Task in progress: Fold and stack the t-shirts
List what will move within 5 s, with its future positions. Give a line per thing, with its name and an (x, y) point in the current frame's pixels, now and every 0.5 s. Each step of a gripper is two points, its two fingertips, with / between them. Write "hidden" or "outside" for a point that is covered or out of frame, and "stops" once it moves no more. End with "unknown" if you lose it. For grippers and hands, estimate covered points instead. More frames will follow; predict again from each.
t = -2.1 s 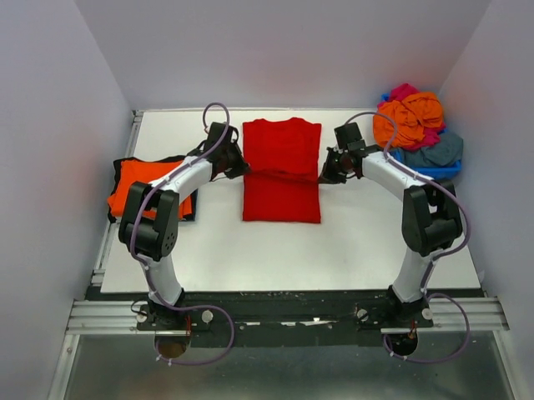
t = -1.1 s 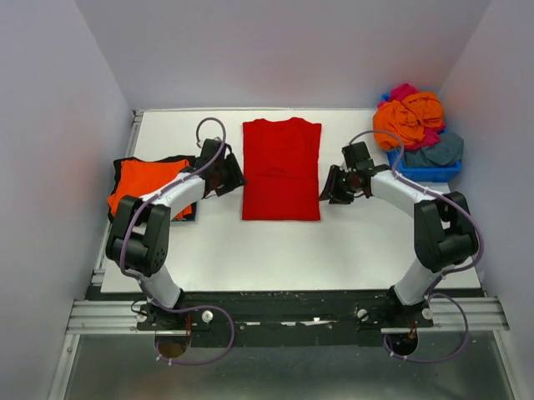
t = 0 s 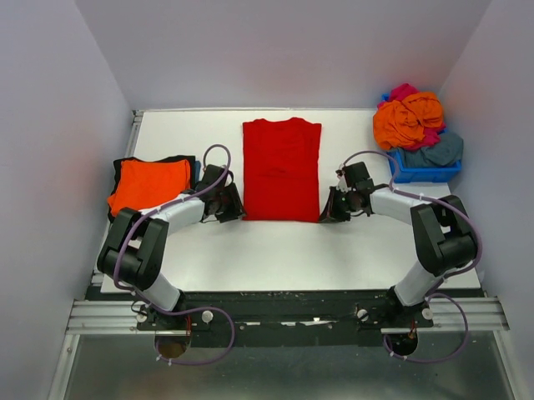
red t-shirt: (282, 170) (282, 170) (284, 182) (288, 183) (289, 173) (290, 162) (290, 159) (291, 160) (292, 168) (292, 213) (290, 223)
robot's left gripper: (238, 217)/(246, 214) (247, 218)/(247, 218) (244, 221)/(244, 221) (245, 192)/(245, 192) (246, 154)/(246, 154) (255, 136)/(255, 136) (246, 146)/(260, 135) (244, 161)/(257, 152) (258, 168)/(258, 168) (251, 223)/(251, 223) (235, 207)/(248, 203)
robot's right gripper: (319, 220)/(319, 220) (319, 218)/(319, 218) (328, 220)/(328, 220) (333, 196)/(333, 196) (330, 166)/(330, 166) (332, 145)/(332, 145) (325, 145)/(338, 153) (320, 163)/(330, 169) (323, 180)/(323, 180) (329, 234)/(333, 235) (331, 217)/(338, 219)

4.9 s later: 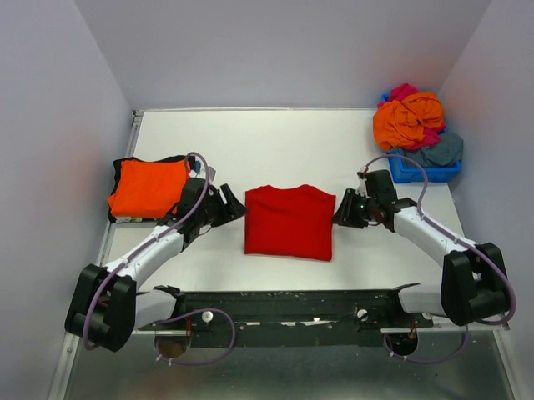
red t-shirt: (290, 223) (290, 223) (290, 223) (290, 223) (289, 222) (288, 220) (288, 220) (287, 208) stops
robot's left gripper: (233, 215)/(247, 210) (244, 200)/(256, 196) (254, 197)/(262, 195) (255, 198)/(263, 196) (258, 202)/(258, 202) (256, 192)/(256, 192) (252, 195)/(252, 195) (250, 182)/(250, 182) (240, 191)/(260, 184) (240, 180)/(255, 174) (243, 178)/(255, 173)
robot's right gripper: (332, 220)/(338, 222) (328, 213)/(334, 215) (326, 206)/(331, 207) (328, 207)/(328, 207) (328, 206)/(328, 206) (330, 199)/(330, 199) (332, 198)/(332, 198) (332, 185)/(332, 185) (322, 187)/(335, 191) (323, 188)/(333, 191) (316, 175)/(326, 178)

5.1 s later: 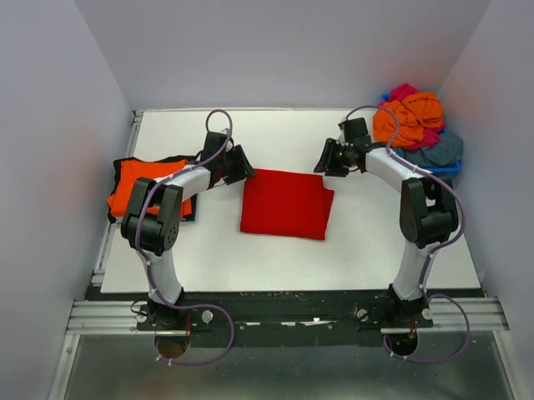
red t-shirt: (286, 204) (286, 204) (286, 204) (286, 204) (286, 204) (286, 205) (286, 210) (288, 212) (290, 222) (289, 220) (288, 217)
robot's left gripper: (244, 177)/(255, 172) (249, 175)/(254, 172) (249, 176)/(253, 174) (248, 180)/(251, 179) (249, 176)/(251, 176) (249, 175)/(249, 175) (246, 179)/(246, 179) (240, 206)/(240, 206) (241, 241)/(241, 241) (241, 240)/(241, 240) (241, 213)/(241, 213)
robot's right gripper: (316, 171)/(325, 174) (317, 176)/(325, 178) (318, 181)/(322, 182) (320, 184)/(320, 184) (319, 184)/(320, 184) (323, 180)/(323, 180) (333, 198)/(333, 198) (340, 226)/(340, 226) (341, 258)/(341, 258) (342, 248)/(342, 248) (337, 222)/(337, 222)

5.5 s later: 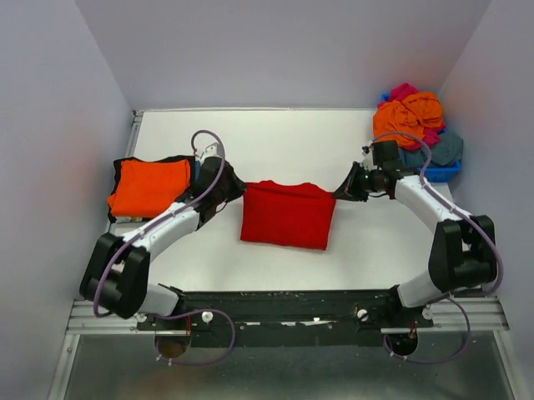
red t-shirt: (287, 214) (288, 210) (290, 205) (289, 205) (289, 204) (288, 203) (285, 198) (278, 182) (218, 171) (173, 181) (157, 191)
robot's left gripper: (245, 184)/(245, 184) (251, 172)/(265, 165) (245, 177)/(257, 172) (247, 185)/(258, 181) (241, 187)/(256, 181) (249, 184)/(260, 178) (253, 179)/(253, 179) (236, 167)/(236, 167) (163, 143)/(163, 143) (93, 174)/(93, 174) (91, 181)/(91, 181)
robot's right gripper: (334, 196)/(334, 196) (330, 185)/(341, 193) (331, 189)/(343, 196) (329, 193)/(335, 196) (330, 193)/(330, 193) (330, 193)/(330, 193) (324, 189)/(324, 189) (319, 167)/(319, 167) (265, 145)/(265, 145) (200, 172)/(200, 172) (188, 174)/(188, 174)

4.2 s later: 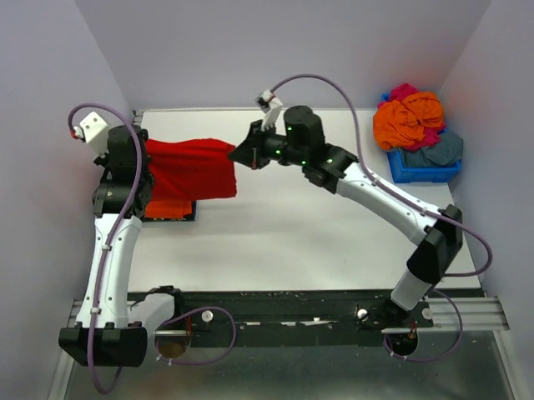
red t-shirt: (189, 170) (163, 189) (156, 189) stops
robot's left gripper: (127, 155)/(127, 155) (92, 183)/(92, 183) (94, 175)/(94, 175) (109, 162)/(109, 162) (105, 152)/(113, 147) (116, 185)/(116, 185) (120, 194)/(120, 194) (130, 162)/(130, 162) (198, 187)/(198, 187) (247, 206)/(270, 208) (250, 208)/(274, 214)
robot's right gripper: (229, 155)/(229, 155) (193, 174)/(193, 174) (185, 171)/(185, 171) (194, 165)/(194, 165) (197, 161)/(197, 161) (179, 196)/(179, 196) (187, 204)/(187, 204) (204, 191)/(204, 191) (283, 201)/(285, 201) (331, 212)/(354, 211) (337, 218)/(361, 218)

